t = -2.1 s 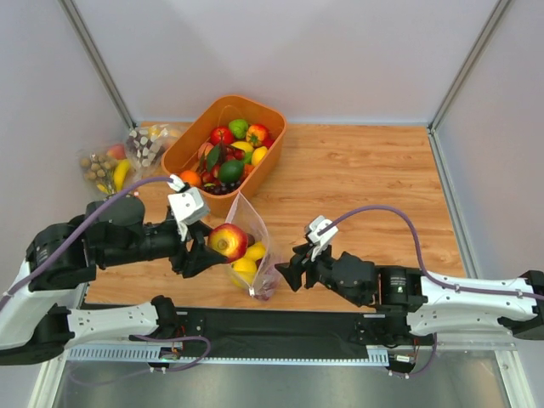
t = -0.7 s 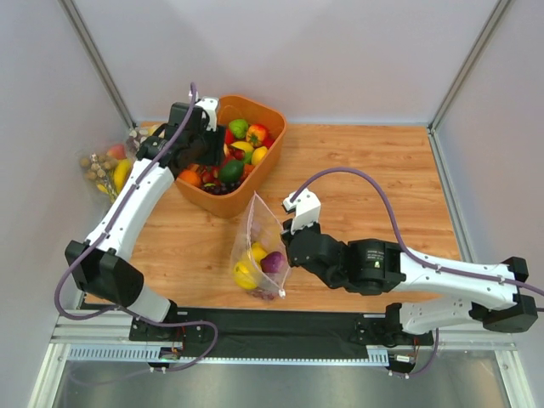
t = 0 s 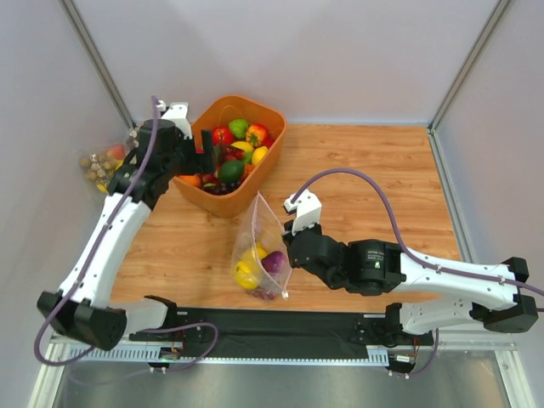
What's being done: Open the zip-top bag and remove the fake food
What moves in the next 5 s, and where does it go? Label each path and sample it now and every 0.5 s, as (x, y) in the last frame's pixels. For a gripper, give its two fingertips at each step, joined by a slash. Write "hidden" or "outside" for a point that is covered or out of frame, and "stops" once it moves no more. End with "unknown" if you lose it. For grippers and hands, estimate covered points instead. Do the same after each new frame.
clear zip-top bag: (261, 251) (260, 251) (259, 252) (268, 248) (283, 240) (291, 251) (292, 255) (292, 259) (278, 264) (275, 272) (276, 273)
round yellow apple: (246, 274) (246, 274) (245, 274) (253, 272) (265, 267) (306, 257) (305, 260) (300, 263) (270, 277) (264, 285) hidden
small yellow fruit: (258, 254) (256, 255) (257, 255) (264, 252) (275, 244) hidden hidden hidden hidden hidden hidden
purple onion: (274, 262) (273, 261) (270, 261) (278, 260) (293, 256) hidden hidden hidden (299, 273) (293, 273) (292, 270)
red grape bunch: (264, 291) (264, 291) (264, 291) (272, 287) (285, 282) hidden hidden (321, 269) (302, 284) (296, 289) (297, 288)
robot's left gripper: (185, 158)/(216, 159) (213, 218)/(236, 226) (232, 232)/(254, 244) (249, 235)/(265, 242) (271, 221)/(271, 221) (256, 241)/(256, 241) (248, 218)/(264, 231) (284, 249)/(290, 256) (275, 251)/(286, 265) (277, 264)/(291, 279) (264, 269)/(281, 288)
robot's right gripper: (285, 237)/(285, 237) (288, 235)/(288, 235) (280, 241)/(280, 241) (284, 245)/(284, 244) (309, 223)/(309, 223) (312, 233)/(312, 233) (291, 239)/(291, 239) (291, 237)/(291, 237) (279, 238)/(279, 238) (294, 247)/(294, 247) (298, 246)/(298, 246)

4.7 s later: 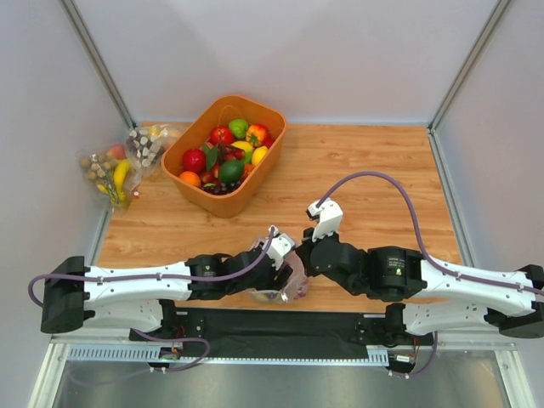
clear zip-top bag: (276, 274) (277, 273) (277, 272) (275, 270) (270, 270) (265, 272) (249, 274) (238, 267) (235, 253) (232, 258) (235, 253)
round yellow apple: (266, 287) hidden hidden hidden hidden (256, 282) (254, 271) (252, 262) (249, 260) (245, 262) (250, 251)
small yellow fruit: hidden hidden hidden hidden hidden (263, 268) hidden hidden (239, 225) hidden hidden
purple onion: (292, 271) (291, 270) (291, 268) (290, 268) (287, 267) (281, 266) (254, 280) (235, 289) hidden hidden hidden
red grape bunch: (297, 288) (297, 288) (296, 288) (294, 288) (289, 289) (283, 291) (255, 298) (236, 303) hidden (208, 280) (215, 273)
robot's left gripper: (271, 266)/(286, 283) (262, 269)/(281, 290) (259, 266)/(281, 285) (258, 265)/(282, 282) (258, 274)/(268, 280) (249, 268)/(261, 275) (245, 258)/(257, 266) (247, 245)/(259, 255) (243, 250)/(254, 261) (239, 248)/(249, 260) (242, 239)/(253, 249)
robot's right gripper: (298, 248)/(298, 248) (299, 247)/(299, 247) (296, 249)/(296, 249) (296, 250)/(296, 250) (297, 252)/(297, 252) (295, 250)/(295, 250) (284, 250)/(284, 250) (272, 261)/(272, 261) (273, 255)/(273, 255) (266, 255)/(266, 255) (269, 260)/(270, 260)

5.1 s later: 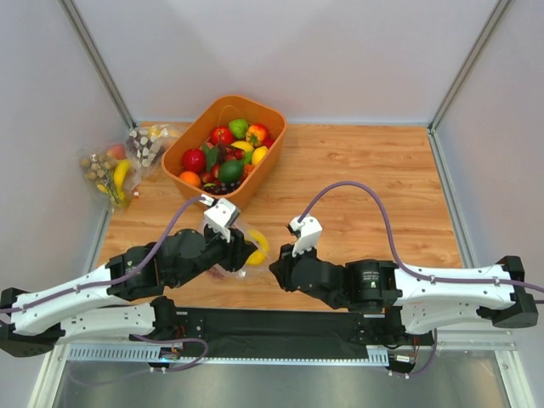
clear zip-top bag: (235, 251) (241, 239) (242, 238) (235, 239) (233, 241) (233, 236) (243, 236) (278, 239) (282, 250) (267, 260) (271, 263)
round yellow apple: (252, 247) (255, 228) (257, 229) (243, 220) (218, 200) (211, 168) (226, 163) (229, 173) stops
purple eggplant: hidden hidden hidden hidden (219, 232) (220, 231) (222, 233) (262, 241) hidden (282, 235) hidden
small yellow fruit: hidden (229, 246) (232, 245) (233, 242) (231, 240) (233, 240) (236, 244) (280, 243) hidden (299, 238) (302, 239)
purple onion: hidden (246, 254) (246, 253) (246, 246) (247, 245) (249, 244) (255, 247) (296, 249) hidden hidden hidden
red grape bunch: (217, 270) (239, 273) (239, 273) (239, 273) (239, 273) (239, 273) (243, 273) (300, 269) hidden hidden hidden
robot's left gripper: (244, 233)/(257, 243) (245, 215)/(259, 220) (248, 217)/(262, 221) (233, 207)/(247, 213) (205, 189)/(221, 195) (195, 152)/(211, 155) (218, 151)/(232, 152) (208, 152)/(237, 153) (204, 200)/(230, 210) (211, 246)/(227, 256) (228, 265)/(238, 270)
robot's right gripper: (272, 265)/(276, 263) (292, 266)/(303, 262) (280, 271)/(291, 265) (283, 246)/(295, 241) (251, 229)/(263, 223) (258, 221)/(260, 221) (274, 219)/(274, 219) (303, 211)/(304, 211) (275, 236)/(275, 236) (243, 255)/(243, 255) (256, 254)/(256, 253)

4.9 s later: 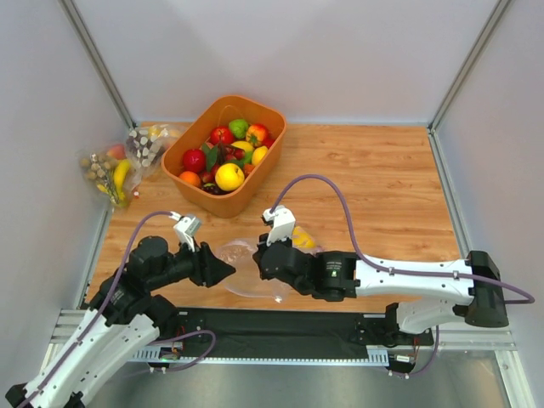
clear zip-top bag: (270, 263) (280, 263) (292, 262) (301, 261) (303, 260) (306, 259) (303, 255) (303, 254) (306, 253) (310, 252) (310, 252)
purple eggplant: hidden hidden (309, 234) (311, 233) (312, 233) (313, 232) (317, 235) (323, 237) stops
small yellow fruit: (302, 239) (308, 240) (321, 234) (324, 237) (326, 238) (328, 238) (331, 243) (336, 245) stops
purple onion: hidden hidden hidden (312, 258) (314, 258) (316, 259) (317, 262) (320, 263) stops
robot's left gripper: (225, 263)/(235, 269) (244, 271)/(262, 283) (261, 263)/(283, 275) (266, 262)/(289, 276) (279, 259)/(300, 275) (285, 255)/(304, 269) (282, 242)/(301, 255) (278, 239)/(295, 248) (282, 239)/(300, 247) (294, 234)/(317, 245) (295, 243)/(307, 251)
robot's right gripper: (255, 254)/(255, 254) (260, 255)/(260, 255) (286, 255)/(298, 252) (324, 256)/(345, 258) (328, 258)/(336, 259) (328, 261)/(328, 261) (328, 261)/(328, 261) (332, 265)/(339, 266) (334, 249)/(349, 254) (338, 262)/(338, 262) (339, 262)/(339, 262)

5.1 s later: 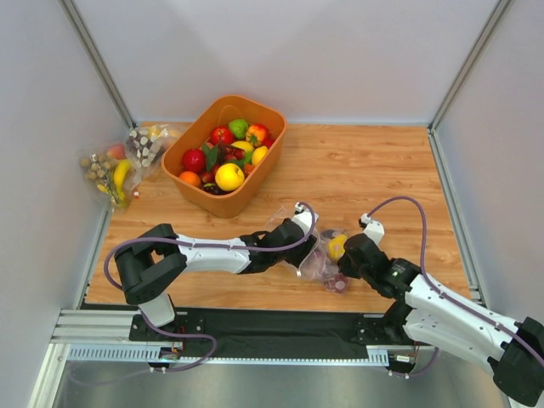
clear zip-top bag: (310, 252) (309, 252) (309, 255) (301, 256) (295, 256) (289, 256) (291, 255) (290, 253) (290, 252) (286, 254) (282, 255)
purple eggplant: (327, 237) (324, 238) (313, 235) (305, 235) (298, 233) (292, 232) (291, 231) (289, 230) (287, 230) (283, 231) (282, 234)
small yellow fruit: (337, 247) (336, 247) (330, 239) (322, 238) (317, 238) (311, 239) (311, 238) (310, 236) (309, 236) (305, 237) (302, 239)
purple onion: (322, 265) (320, 265) (305, 256) (299, 256) (296, 256) (293, 255) (295, 254) (297, 254) (297, 255) (296, 256) (293, 258)
red grape bunch: (336, 282) (337, 281) (332, 272) (327, 271) (325, 271) (323, 270) (324, 268) (321, 266) (318, 265) (313, 266) (310, 268)
robot's left gripper: (294, 243)/(307, 253) (296, 255)/(297, 256) (286, 255)/(288, 256) (276, 261)/(278, 262) (273, 258)/(277, 260) (271, 254)/(274, 256) (271, 254)/(275, 256) (271, 251)/(275, 252) (268, 250)/(271, 251) (260, 247)/(264, 249) (263, 252)/(267, 253)
robot's right gripper: (339, 261)/(339, 261) (339, 261)/(340, 261) (338, 255)/(339, 255) (320, 252)/(334, 252) (284, 277)/(296, 271) (280, 295)/(293, 288) (279, 289)/(289, 285) (274, 288)/(274, 288) (271, 295)/(272, 295) (262, 300)/(263, 299) (262, 301)/(263, 300)

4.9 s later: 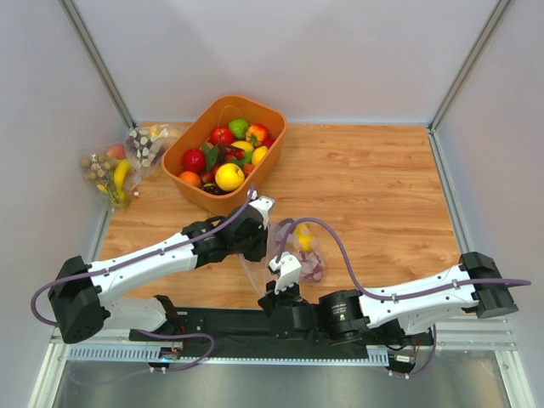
clear zip-top bag: (283, 254) (280, 259) (274, 261) (271, 263) (270, 263) (273, 260) (265, 260) (257, 259) (260, 250) (260, 243) (260, 241)
purple eggplant: (282, 232) (281, 244) (278, 250) (278, 254) (278, 259) (277, 257) (268, 258) (266, 255) (272, 244) (272, 238) (268, 236)
small yellow fruit: (303, 238) (301, 245) (293, 248) (290, 250) (285, 246) (289, 243) (272, 245) (260, 248) (257, 242) (256, 236) (254, 236)
purple onion: (293, 257) (291, 263) (290, 266) (289, 270) (290, 270) (294, 266) (288, 261) (278, 262) (274, 264) (273, 258) (272, 258)
red grape bunch: (310, 267) (311, 272) (308, 269) (304, 272) (308, 271) (312, 266) (302, 259) (291, 260) (290, 257) (285, 260) (280, 261)
robot's left gripper: (262, 249)/(265, 250) (261, 268)/(264, 270) (255, 268)/(258, 270) (255, 272)/(258, 273) (255, 277)/(257, 279) (253, 273)/(256, 276) (239, 270)/(242, 272) (244, 269)/(247, 271) (253, 259)/(257, 261) (253, 252)/(256, 253) (246, 251)/(249, 253)
robot's right gripper: (261, 301)/(262, 301) (267, 292)/(268, 292) (291, 291)/(304, 287) (303, 270)/(330, 264) (292, 266)/(314, 256) (310, 252)/(310, 252) (333, 242)/(333, 242) (310, 241)/(323, 237) (276, 279)/(291, 266) (270, 259)/(292, 242) (268, 255)/(289, 239)

